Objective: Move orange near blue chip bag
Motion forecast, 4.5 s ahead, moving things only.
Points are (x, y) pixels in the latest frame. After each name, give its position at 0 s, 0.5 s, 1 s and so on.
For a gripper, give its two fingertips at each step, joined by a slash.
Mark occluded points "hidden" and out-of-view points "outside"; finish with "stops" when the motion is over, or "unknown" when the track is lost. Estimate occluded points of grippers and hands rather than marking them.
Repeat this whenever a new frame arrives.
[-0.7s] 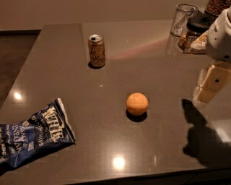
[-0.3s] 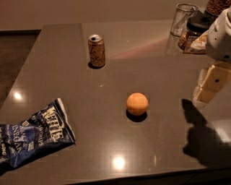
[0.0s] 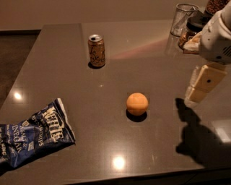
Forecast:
orange: (137, 104) (137, 104) (137, 104) (137, 104) (138, 104) (137, 103) (124, 94) (98, 97) (86, 103) (83, 110)
robot gripper: (189, 105)/(184, 47) (169, 106)/(165, 52) (152, 112)/(148, 60) (143, 124)/(135, 74) (136, 122)/(130, 86) (132, 113)/(127, 93) (118, 104)/(114, 84) (91, 108)/(88, 86) (79, 115)/(75, 93) (76, 121)/(73, 100)

